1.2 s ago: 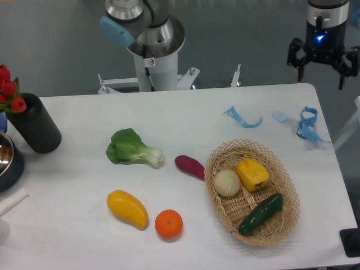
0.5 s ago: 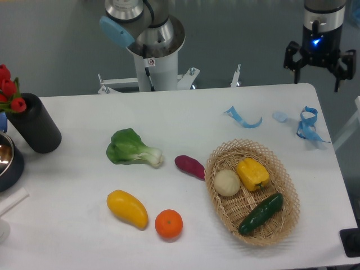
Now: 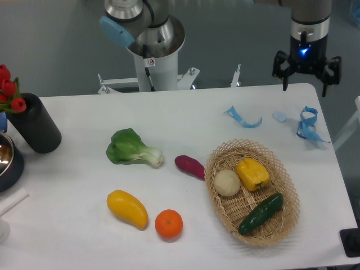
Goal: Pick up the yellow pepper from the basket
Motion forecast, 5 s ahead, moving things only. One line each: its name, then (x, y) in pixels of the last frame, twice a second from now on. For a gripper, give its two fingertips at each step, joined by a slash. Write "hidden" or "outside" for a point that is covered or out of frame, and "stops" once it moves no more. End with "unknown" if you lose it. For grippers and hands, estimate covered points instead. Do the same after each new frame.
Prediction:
yellow bell pepper: (253, 174) (253, 174) (253, 174) (253, 174) (253, 174) (253, 174) (255, 175) (257, 174) (259, 174) (269, 165) (284, 148)
gripper: (322, 93)/(286, 89) (302, 113)/(267, 111) (286, 132)/(255, 137) (279, 150)/(248, 155) (274, 165)/(245, 169) (273, 171)/(243, 175) (271, 170)/(241, 174) (268, 171)/(243, 175) (262, 173)/(248, 176) (282, 168)/(266, 170) (301, 149)/(283, 148)

